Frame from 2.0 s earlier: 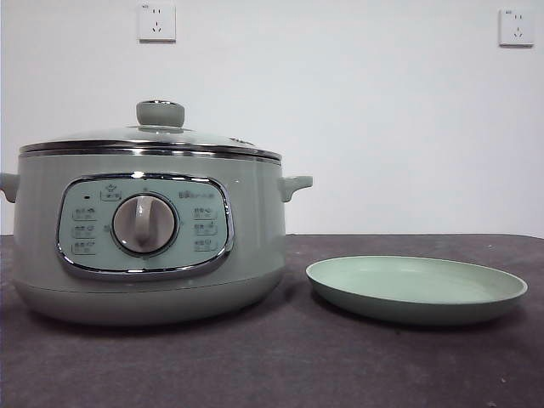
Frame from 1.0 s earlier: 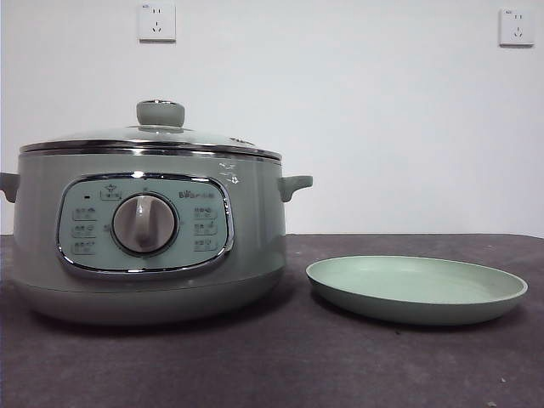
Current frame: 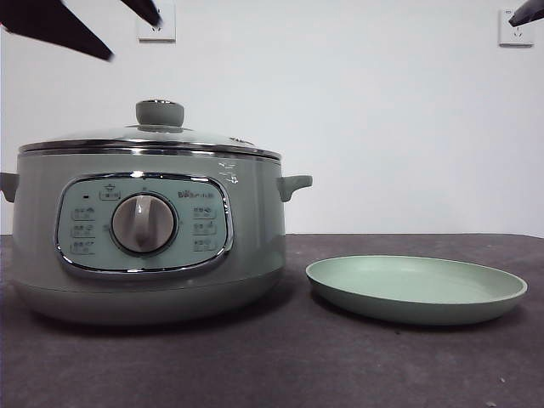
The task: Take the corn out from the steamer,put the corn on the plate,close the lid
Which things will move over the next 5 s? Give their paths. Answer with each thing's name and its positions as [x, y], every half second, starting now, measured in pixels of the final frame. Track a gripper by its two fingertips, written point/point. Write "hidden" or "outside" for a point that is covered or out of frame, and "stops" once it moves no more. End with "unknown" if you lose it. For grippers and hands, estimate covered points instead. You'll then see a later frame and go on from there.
glass steamer lid with knob: [150, 137] [150, 137] [150, 137] [130, 108] [79, 32] hidden hidden [4, 0] [58, 21] [62, 15] [63, 15]
yellow corn cob: hidden hidden hidden hidden hidden hidden hidden [233, 70] [402, 122] [421, 250] [421, 272]
left gripper: [111, 58]/[158, 24] [135, 106]/[188, 86] [146, 127]/[195, 116] [148, 127]/[186, 121] outside outside outside outside outside outside outside
right gripper: [509, 21]/[513, 26] [510, 21]/[514, 26] [511, 21]/[514, 26] [463, 24]/[477, 40] [341, 31]/[380, 76] [205, 96]/[261, 128] [146, 190]/[193, 197] [210, 84]/[242, 69] [382, 141]/[413, 119] [400, 267]/[429, 255] [396, 287]/[433, 272]

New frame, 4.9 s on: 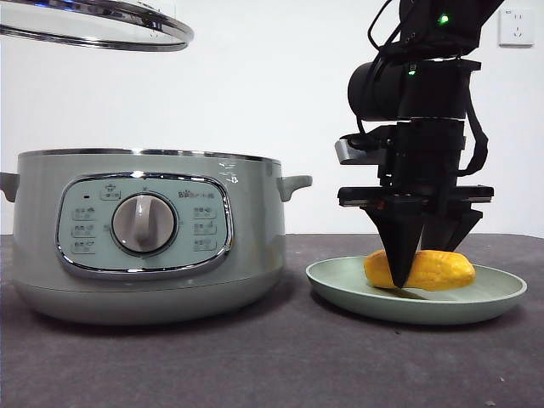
glass steamer lid with knob: [62, 15] [67, 16] [108, 50] [133, 101] [148, 132] [150, 136] stops
yellow corn cob: [419, 270] [428, 277] stops
left gripper: outside outside [101, 25]/[140, 19] [129, 85]/[168, 81] [146, 121]/[185, 118] [148, 125]/[188, 121] [141, 108]/[190, 97] [105, 27]/[161, 19] outside outside outside
right gripper: [399, 287]/[431, 272] [388, 286]/[441, 271] [391, 169]/[445, 170] [411, 115]/[465, 121] [422, 83]/[477, 92] [422, 83]/[477, 92] [422, 83]/[476, 91] [427, 66]/[473, 74] outside outside outside

